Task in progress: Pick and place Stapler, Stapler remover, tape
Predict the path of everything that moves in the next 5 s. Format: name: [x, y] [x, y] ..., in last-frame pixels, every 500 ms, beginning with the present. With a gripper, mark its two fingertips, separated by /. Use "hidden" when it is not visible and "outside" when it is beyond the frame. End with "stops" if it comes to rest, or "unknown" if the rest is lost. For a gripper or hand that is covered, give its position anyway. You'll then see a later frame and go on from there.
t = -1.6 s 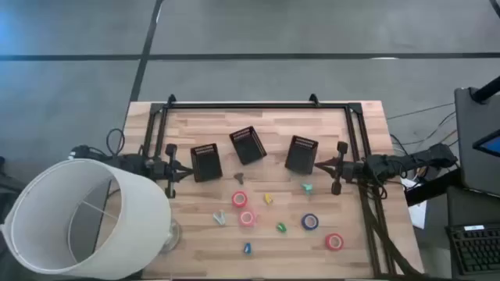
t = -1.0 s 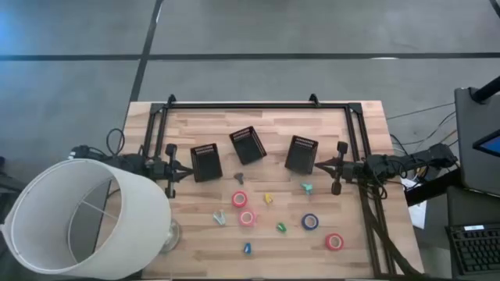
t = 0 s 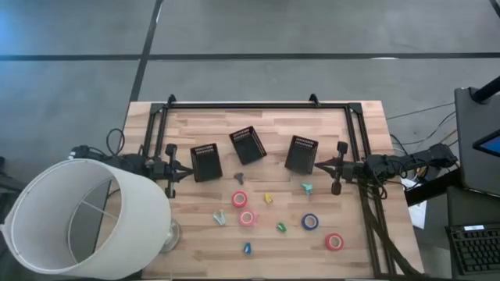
robot's left gripper: [196, 172]/[196, 172] [196, 172]/[196, 172] [196, 172]/[196, 172] [196, 172]/[196, 172] [196, 172]/[196, 172] [196, 172]/[196, 172] [196, 172]/[196, 172] [196, 172]/[196, 172] [195, 171]/[195, 171] [194, 169]/[194, 169] [197, 162]/[197, 165]
robot's right gripper: [314, 165]/[314, 165] [314, 165]/[314, 165] [314, 165]/[314, 165] [314, 165]/[314, 165] [314, 165]/[314, 165] [314, 165]/[314, 165] [314, 165]/[314, 165] [314, 165]/[314, 165] [314, 165]/[314, 165] [320, 153]/[320, 153] [328, 145]/[328, 145]

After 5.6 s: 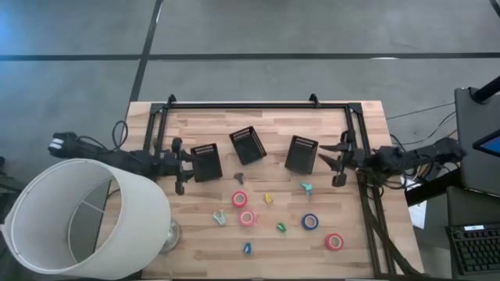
blue mini stapler: [248, 248] [248, 248] [248, 248] [248, 248] [248, 248] [248, 248] [248, 248] [248, 248] [248, 248] [248, 248] [251, 234]
lamp with white shade: [91, 219] [91, 219] [91, 219] [90, 221] [88, 226] [86, 228] [86, 228] [85, 228] [87, 226] [89, 224] [91, 222]
robot's left gripper: [208, 162]/[209, 170] [226, 181]/[225, 189] [242, 195]/[240, 203] [245, 226]/[240, 233] [250, 241]/[243, 247] [250, 247]/[242, 251] [250, 249]/[242, 252] [252, 249]/[244, 252] [253, 249]/[245, 252] stops
robot's right gripper: [317, 154]/[318, 147] [301, 162]/[303, 153] [289, 167]/[290, 158] [282, 171]/[283, 163] stops

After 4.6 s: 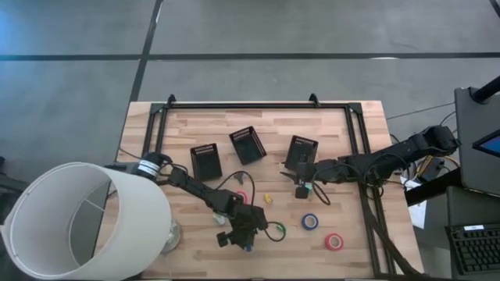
blue mini stapler: [248, 247] [251, 231] [254, 215] [228, 175] hidden hidden [207, 157] stops
robot's left gripper: [251, 246]/[244, 250] [249, 247]/[247, 248] [255, 219]/[252, 221] [227, 169]/[227, 172] [205, 158]/[206, 161] [203, 151]/[206, 157] [204, 150]/[208, 157] stops
robot's right gripper: [280, 171]/[281, 164] [280, 171]/[281, 164] [280, 171]/[281, 164] [280, 171]/[281, 164] [280, 171]/[281, 164] [279, 171]/[281, 163] [276, 182]/[278, 174] [264, 193]/[266, 186] [262, 199]/[266, 192] [265, 199]/[270, 192] [272, 200]/[274, 195]

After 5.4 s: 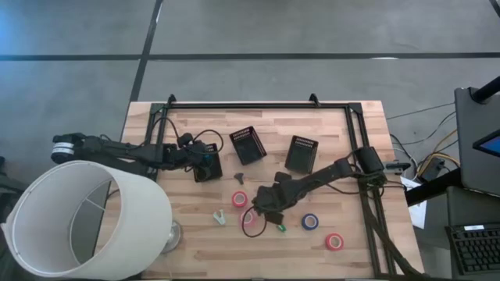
robot's left gripper: [207, 149]/[211, 156] [207, 149]/[211, 156] [209, 151]/[213, 158] [226, 171]/[225, 179] [227, 174]/[227, 182] [226, 168]/[226, 177] [226, 172]/[226, 174] [225, 171]/[226, 173] [222, 164]/[222, 166] [204, 158]/[205, 159] [203, 156]/[207, 161]
robot's right gripper: [275, 205]/[277, 197] [278, 205]/[279, 198] [273, 208]/[274, 206] [250, 197]/[251, 194] [233, 187]/[233, 184] [226, 179]/[227, 175] [226, 177]/[226, 174] [226, 177]/[227, 169] [242, 178]/[243, 168] [250, 186]/[252, 176] [249, 186]/[251, 176]

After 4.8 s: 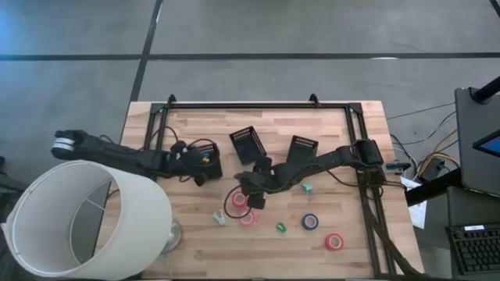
robot's left gripper: [203, 157]/[205, 160] [205, 155]/[209, 161] [207, 155]/[211, 161] [226, 167]/[227, 175] [227, 171]/[227, 178] [227, 174]/[227, 181] [236, 176]/[238, 182] [239, 170]/[242, 175] [242, 178]/[241, 185] stops
robot's right gripper: [249, 186]/[251, 176] [247, 186]/[250, 176] [247, 186]/[249, 176] [247, 186]/[249, 176] [241, 185]/[243, 176] [257, 187]/[259, 177] [272, 192]/[275, 182] stops

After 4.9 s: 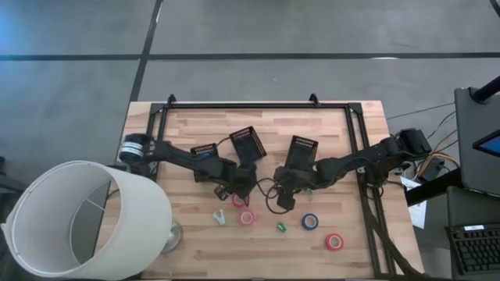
robot's left gripper: [246, 177]/[239, 183] [242, 178]/[237, 182] [239, 177]/[237, 179] [249, 164]/[247, 166] [251, 142]/[250, 145] [245, 139]/[245, 144] [249, 146]/[248, 155] [233, 192]/[229, 201] [223, 217]/[217, 224] stops

